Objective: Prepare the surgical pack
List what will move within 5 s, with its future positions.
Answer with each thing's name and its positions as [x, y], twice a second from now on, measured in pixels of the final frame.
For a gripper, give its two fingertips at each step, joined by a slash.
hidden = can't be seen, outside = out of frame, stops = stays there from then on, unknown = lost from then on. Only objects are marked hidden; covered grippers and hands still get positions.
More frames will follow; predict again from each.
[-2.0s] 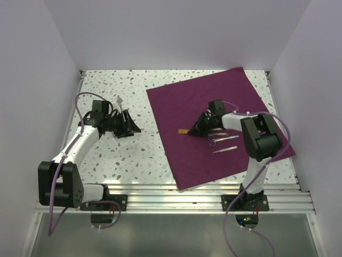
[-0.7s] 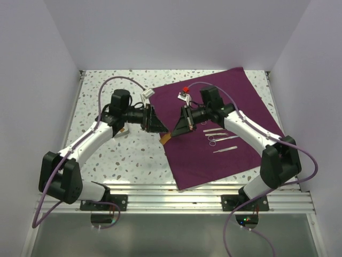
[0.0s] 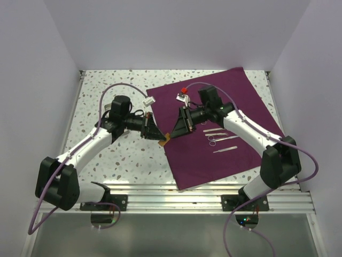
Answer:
orange bandage strip: [165, 140] [129, 120] [120, 126] [118, 127] stops
robot's left gripper: [166, 138]/[166, 138] [127, 119]/[127, 119] [112, 122]/[120, 119] [112, 118]/[126, 113] [119, 120]/[133, 116] [119, 120]/[133, 116] [120, 120]/[134, 116] stops
robot's right gripper: [170, 136]/[172, 136] [190, 130]/[198, 132] [209, 132]/[216, 135] [225, 145]/[230, 149] [222, 147]/[227, 151] [218, 148]/[220, 150] [217, 149]/[219, 151] [216, 150]/[218, 152] [215, 151]/[216, 152] [217, 150]/[217, 150] [219, 150]/[219, 150]

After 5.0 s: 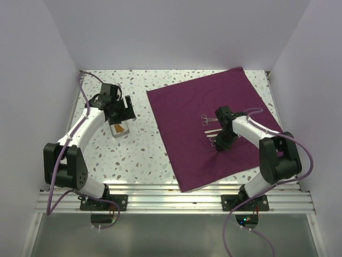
steel scalpel handle: [224, 147] [225, 147] [225, 147] [224, 147] [224, 145] [218, 130] [177, 120] [162, 123] [142, 114] [123, 116] [117, 119]
robot's left gripper: [121, 122]/[135, 117] [123, 125]/[136, 121] [123, 126]/[137, 122] [124, 127]/[138, 123] [125, 127]/[138, 123] [137, 124]/[148, 119] [164, 119]/[168, 116] [167, 120]/[168, 118] [160, 115]/[160, 115] [124, 115]/[124, 115] [117, 115]/[117, 115]
robot's right gripper: [219, 150]/[219, 150] [218, 147]/[221, 149] [220, 147]/[224, 149] [221, 147]/[223, 148] [224, 146]/[224, 146] [215, 135]/[215, 135] [177, 123]/[177, 123] [165, 129]/[165, 129] [165, 125]/[168, 126] [187, 127]/[193, 129] [202, 127]/[209, 130]

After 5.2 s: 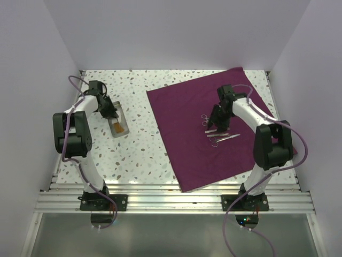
slim steel tweezers: [217, 130] [217, 130] [217, 130] [217, 129] [217, 127] [193, 113] [189, 113] [187, 115] [185, 116] [141, 110] [118, 117]
robot's left gripper: [117, 117]/[118, 116] [114, 117]/[119, 114] [116, 115]/[122, 112] [127, 116]/[133, 113] [138, 116]/[144, 113] [166, 115]/[174, 114] [177, 120]/[184, 119] [181, 120]/[186, 119] [185, 121]/[185, 121] [136, 113]/[137, 113] [116, 121]/[118, 120]
robot's right gripper: [209, 129]/[216, 132] [215, 129]/[221, 133] [215, 127]/[220, 131] [214, 128]/[218, 131] [216, 128]/[216, 128] [194, 113]/[194, 113] [187, 116]/[187, 116] [185, 116]/[185, 116] [184, 116]/[184, 116] [205, 115]/[217, 122] [215, 127]/[223, 133]

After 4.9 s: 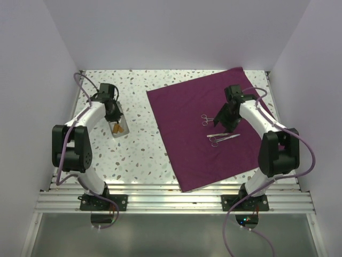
curved-tip steel tweezers: [218, 135] [218, 135] [212, 132] [195, 124] [179, 116] [166, 115] [122, 115] [121, 121] stops
robot's left gripper: [117, 120]/[118, 119] [113, 122]/[122, 118] [120, 114]/[130, 110] [148, 110]/[158, 107] [171, 120]/[179, 118] [172, 120]/[172, 120] [122, 116]/[122, 116] [114, 121]/[123, 117] [115, 117]/[124, 113] [123, 117]/[132, 114] [125, 117]/[134, 114]
robot's right gripper: [216, 126]/[224, 132] [214, 130]/[221, 135] [217, 133]/[219, 135] [205, 122]/[206, 122] [178, 115]/[178, 115] [176, 111]/[184, 116] [215, 121]/[222, 126] [222, 131]/[228, 135] [221, 142]/[226, 145] stops

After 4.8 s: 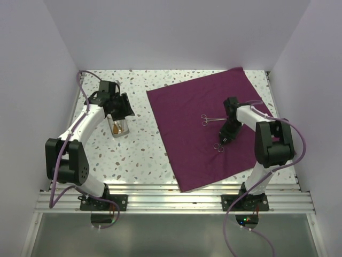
steel scissors: [224, 141] [223, 141] [223, 141] [223, 142] [223, 142] [221, 137] [218, 131] [198, 125] [187, 119] [126, 108] [118, 115]
robot's left gripper: [125, 118]/[134, 114] [126, 118]/[134, 114] [126, 119]/[135, 116] [127, 119]/[136, 116] [127, 117]/[136, 114] [129, 117]/[138, 114] [156, 116]/[166, 113] [188, 126]/[196, 124] [188, 124]/[188, 124] [127, 109]/[127, 109] [116, 117]/[119, 115]
robot's right gripper: [222, 142]/[224, 144] [220, 138]/[224, 141] [219, 142]/[224, 144] [224, 130]/[229, 133] [224, 133]/[229, 136] [227, 134]/[228, 135] [224, 123]/[224, 123] [196, 117]/[196, 117] [191, 112]/[191, 112] [192, 105]/[204, 110] [206, 114]/[215, 119]

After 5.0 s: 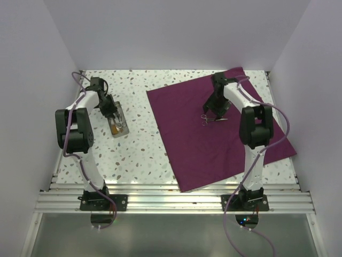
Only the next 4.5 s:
steel ring-handled forceps: [213, 120] [213, 120] [213, 120] [214, 122] [215, 121] [201, 121] [181, 121] [141, 112] [126, 113] [119, 116]
robot's left gripper: [115, 117]/[119, 115] [113, 114]/[121, 111] [122, 115]/[130, 112] [133, 115]/[143, 112] [149, 110]/[160, 108] [172, 112]/[181, 111] [181, 124]/[186, 124] [148, 117]/[148, 117] [118, 119]/[123, 117] [104, 122]/[112, 119]
robot's right gripper: [206, 114]/[215, 120] [216, 116]/[222, 121] [218, 118]/[222, 122] [220, 120]/[220, 121] [222, 114]/[222, 114] [205, 113]/[206, 114] [183, 112]/[184, 112] [186, 115]/[197, 119] [202, 125]/[212, 129] [200, 126]/[210, 130]

